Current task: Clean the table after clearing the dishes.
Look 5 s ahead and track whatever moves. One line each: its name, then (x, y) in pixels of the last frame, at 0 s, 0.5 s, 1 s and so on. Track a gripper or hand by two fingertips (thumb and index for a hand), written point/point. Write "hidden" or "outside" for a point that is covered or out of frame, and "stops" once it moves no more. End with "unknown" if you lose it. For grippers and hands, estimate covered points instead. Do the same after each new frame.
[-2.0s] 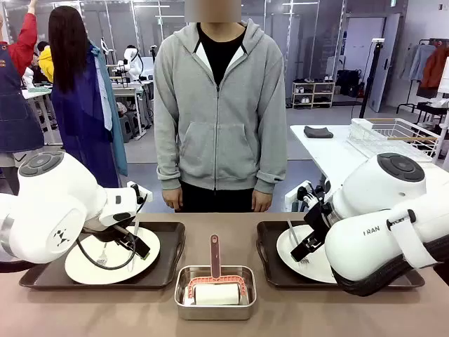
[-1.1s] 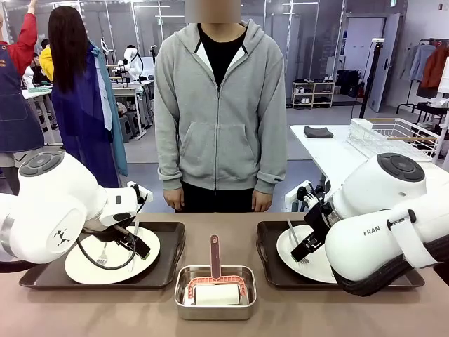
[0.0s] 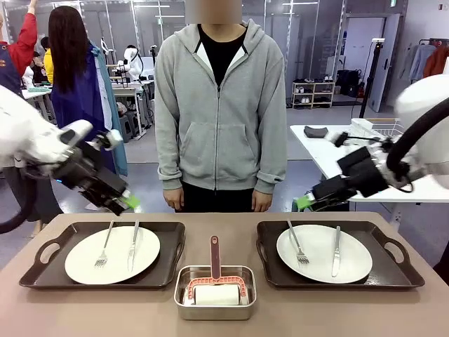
dark brown tray: (105, 254) (105, 254) (105, 254) (105, 254) (105, 254) (105, 254) (105, 254) (105, 254) (114, 237) (201, 194) (278, 159)
white plate: (112, 255) (112, 255) (112, 255) (112, 255) (112, 255) (112, 255) (112, 255) (112, 255) (121, 236) (199, 192) (279, 157)
silver fork: (105, 246) (105, 246) (105, 246) (105, 246) (105, 246) (105, 246) (105, 246) (105, 246) (113, 229) (187, 190) (274, 159)
silver knife: (133, 246) (133, 246) (133, 246) (133, 246) (133, 246) (133, 246) (133, 246) (133, 246) (140, 228) (208, 186) (276, 154)
hand on the left: (183, 205)/(179, 209) (183, 205)/(179, 209) (184, 205)/(180, 209) (184, 205)/(181, 209) (192, 204)/(187, 208) (187, 204)/(183, 209) (95, 206)/(86, 209) (41, 244)/(34, 251) (48, 231)/(41, 235) (142, 197)/(136, 201) (267, 171)/(260, 176)
hand on the right: (253, 207)/(256, 211) (253, 207)/(256, 211) (253, 207)/(256, 211) (254, 208)/(257, 212) (260, 209)/(264, 213) (261, 209)/(265, 214) (213, 205)/(211, 214) (179, 239)/(187, 248) (187, 224)/(192, 229) (237, 175)/(243, 180) (280, 141)/(285, 142)
robot's left gripper: (140, 210)/(126, 215) (79, 182)/(79, 206) (7, 180)/(14, 208) outside outside stops
robot's right gripper: (309, 209)/(296, 206) (359, 223)/(349, 207) (432, 210)/(430, 183) outside outside stops

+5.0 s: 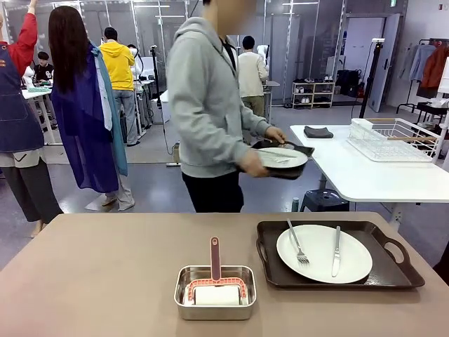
dark brown tray: (278, 159) (320, 147) (332, 149) (335, 150) stops
white plate: (279, 157) (316, 145) (328, 146) (332, 147) stops
silver fork: (274, 159) (312, 146) (325, 148) (329, 148) (330, 148) (331, 141) (335, 115) (335, 110) (333, 115) (332, 113) (340, 110)
silver knife: (276, 154) (313, 143) (325, 144) (329, 145) stops
dark gray cloth: (318, 132) (318, 132) (318, 132) (318, 132) (318, 132) (320, 129) (332, 113) (335, 111) (332, 115) (330, 113) (325, 115)
hand on the left: (267, 171)/(260, 176) (330, 155)/(325, 161) (346, 155)/(341, 161) (348, 153)/(345, 159) (342, 149)/(339, 155) (336, 141)/(330, 146) (337, 116)/(333, 122) (334, 106)/(332, 113) (329, 107)/(328, 114) (330, 107)/(329, 113) (346, 107)/(344, 113)
hand on the right: (280, 141)/(285, 142) (296, 128)/(300, 131) outside outside outside outside (323, 97)/(330, 100) (328, 101)/(334, 104) (329, 104)/(335, 107) outside outside
robot's left gripper: outside (21, 111)/(17, 132) (168, 143)/(156, 141) (210, 195)/(200, 185) (210, 196)/(201, 186) (211, 210)/(205, 195) (213, 235)/(209, 223) (217, 243)/(212, 233) (219, 253)/(214, 245) (220, 262)/(215, 257) (221, 262)/(220, 261)

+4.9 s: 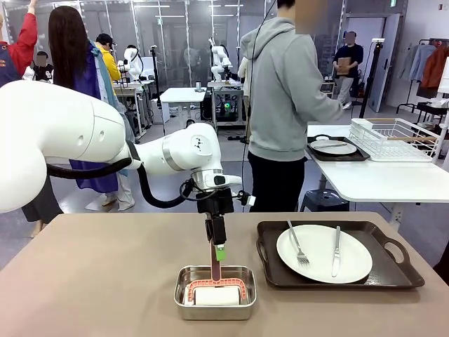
silver fork: (336, 109) (358, 113) (370, 118) (373, 121) stops
silver knife: (330, 145) (330, 145) (330, 145) (330, 142) (329, 134) (329, 126) (329, 121) (328, 121) (325, 116) hidden (366, 101)
pink lint roller: (216, 279) (216, 279) (215, 273) (204, 263) (178, 252) (153, 242) (137, 232) (145, 235) (150, 245) (134, 250) (99, 252)
dark gray cloth: (326, 114) (318, 116) hidden hidden hidden hidden (327, 122) (328, 122) (325, 117) (321, 116) (314, 116)
hand on the left: (342, 107)/(340, 113) (363, 108)/(360, 115) (359, 121)/(355, 128) (343, 132)/(339, 138) (337, 125)/(334, 131) (331, 118)/(329, 124) (326, 114)/(324, 121) (324, 115)/(322, 121) (326, 111)/(323, 117) (323, 109)/(321, 115) (359, 104)/(357, 111)
robot's left gripper: (221, 263)/(220, 263) (220, 262)/(219, 261) (220, 257)/(218, 256) (217, 242)/(214, 242) (186, 203)/(182, 204) (133, 203)/(126, 206) (129, 216)/(122, 219) (133, 216)/(127, 219) (143, 229)/(137, 233) (126, 237)/(120, 241) (87, 239)/(82, 242)

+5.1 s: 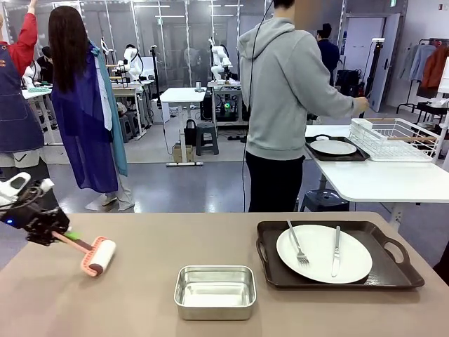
white plate: (333, 147) (333, 147) (333, 146) (333, 146) (331, 137) (330, 130) (331, 130) (336, 131) (342, 121) (385, 109) (403, 119)
silver knife: (366, 101) (365, 109) (365, 117) (365, 124) stops
pink lint roller: (91, 252) (66, 239) (42, 226) (18, 213) (18, 217) (41, 211) (147, 200) (203, 243) (204, 251) (208, 260) (213, 263)
dark gray cloth: (312, 116) hidden hidden hidden (328, 122) (333, 126) (330, 122) (326, 130) (333, 121) (321, 124) (317, 122)
hand on the left: (368, 103)/(366, 110) (362, 118)/(359, 125) (355, 133)/(352, 140) (349, 149)/(346, 156) (338, 134)/(334, 140) (333, 127)/(330, 133) (334, 127)/(330, 133) (336, 126)/(332, 132) (347, 116)/(343, 123) (395, 100)/(391, 108) (415, 100)/(413, 109)
robot's left gripper: (78, 239)/(73, 243) (30, 234)/(25, 237) (8, 209)/(1, 210) (6, 194)/outside (7, 199)/outside (22, 191)/(15, 191) (160, 178)/(157, 174) (206, 226)/(206, 220) (206, 230)/(206, 224) (214, 244)/(214, 238) (218, 247)/(218, 242)

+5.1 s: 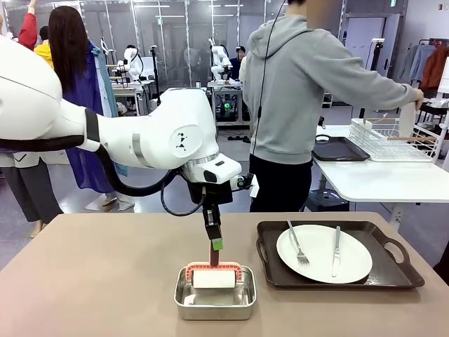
dark gray cloth: (316, 122) (312, 126) (310, 128) (316, 131) stops
hand on the left: (420, 100)/(417, 110) (413, 112)/(414, 119) (371, 137)/(368, 146) (290, 172)/(297, 177) (290, 171)/(297, 175) (282, 172)/(288, 175) (242, 180)/(242, 184) (201, 187)/(197, 192) (179, 192)/(177, 197) (196, 201)/(193, 206) (220, 212)/(216, 220)
hand on the right: outside outside outside (311, 133)/(320, 133) outside outside outside (273, 177)/(274, 182) (258, 192)/(259, 196) (274, 201)/(277, 206) (314, 211)/(320, 216)
robot's left gripper: (220, 249)/(220, 244) (218, 255)/(218, 245) (216, 254)/(216, 241) (213, 252)/(213, 233) (215, 253)/(214, 235) (215, 224)/(211, 212) (115, 138)/(116, 149) outside outside outside outside

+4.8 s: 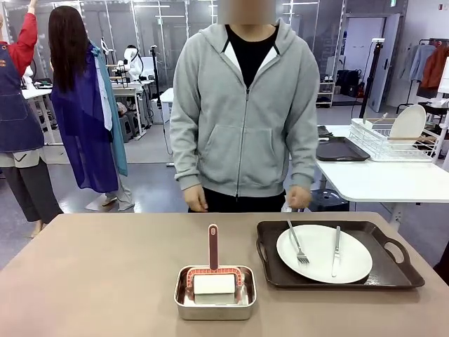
dark brown tray: (337, 254) (333, 252) (318, 240) (289, 208) (276, 177) (289, 155) (321, 142) (329, 145) (334, 147) stops
white plate: (324, 253) (322, 252) (310, 240) (284, 208) (272, 176) (288, 153) (321, 140) (328, 143) (333, 146) stops
silver fork: (297, 244) (296, 242) (285, 232) (262, 204) (253, 174) (275, 154) (314, 143) hidden hidden hidden hidden
silver knife: (337, 251) (335, 250) (322, 237) (295, 205) (280, 174) (291, 151) (321, 138) hidden hidden hidden hidden
hand on the left: (206, 207)/(203, 212) (240, 219)/(234, 232) (253, 220)/(245, 236) (237, 193)/(229, 211) (235, 161)/(228, 183) (265, 144)/(261, 163) (315, 138)/(313, 152) (327, 142)/(325, 154) (335, 146)/(332, 156) (332, 146)/(328, 155) (332, 144)/(328, 152)
hand on the right: (290, 204)/(294, 209) (351, 222)/(358, 227) (372, 222)/(379, 225) (335, 190)/(341, 193) (310, 161)/(315, 164) (301, 140)/(307, 142) (311, 126)/(317, 128) outside outside outside (311, 126)/(316, 127)
robot's right gripper: outside outside outside outside outside outside outside (365, 150)/(350, 141) (314, 181)/(301, 185) (326, 173)/(312, 175) (323, 173)/(310, 175)

